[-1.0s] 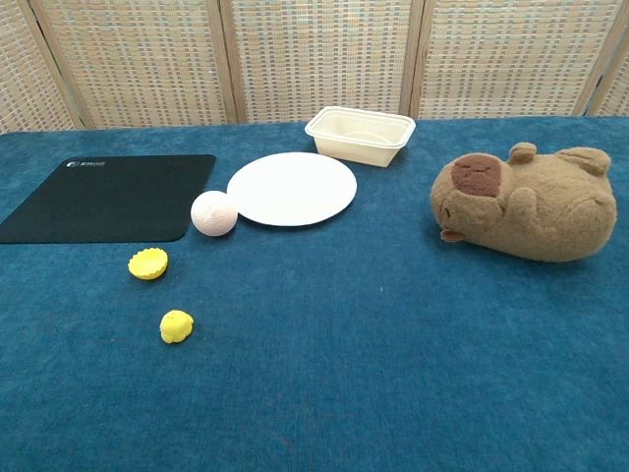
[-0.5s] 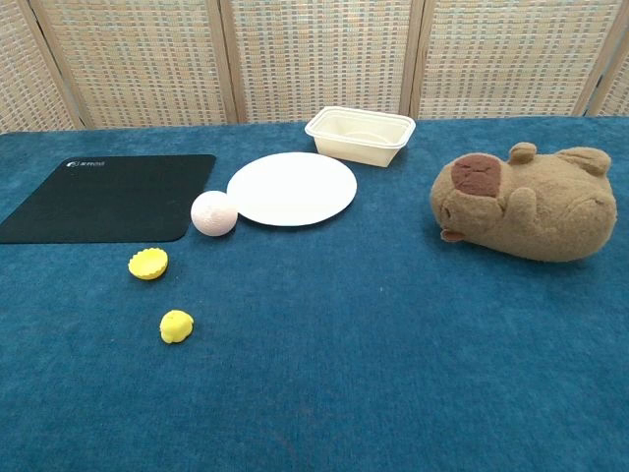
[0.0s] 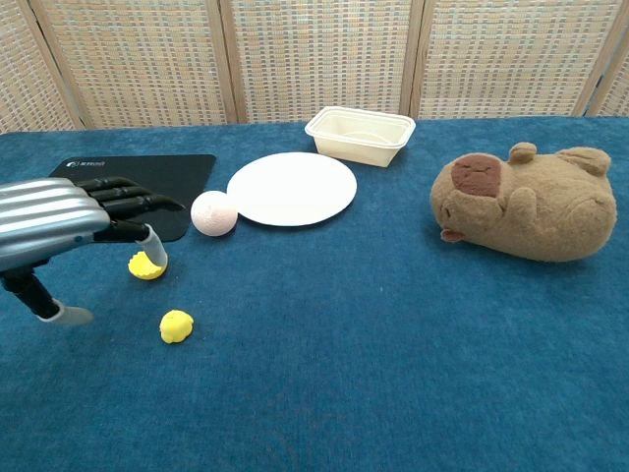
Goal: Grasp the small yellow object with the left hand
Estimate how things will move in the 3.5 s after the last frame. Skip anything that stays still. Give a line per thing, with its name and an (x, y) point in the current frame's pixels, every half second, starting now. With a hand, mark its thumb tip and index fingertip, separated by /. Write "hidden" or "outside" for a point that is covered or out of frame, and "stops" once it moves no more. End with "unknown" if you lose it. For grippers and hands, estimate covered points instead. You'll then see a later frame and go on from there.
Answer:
small yellow toy chick: (176, 326) (176, 326) (175, 327) (171, 314) (164, 248) (159, 244) (148, 256) (148, 261)
left robot hand: (89, 317)/(160, 263) (119, 324)/(175, 288) (143, 336)/(193, 303) (155, 328)/(187, 305) (151, 263)/(177, 237) (149, 258)/(169, 234) (137, 268)/(159, 245) (121, 257)/(183, 160)

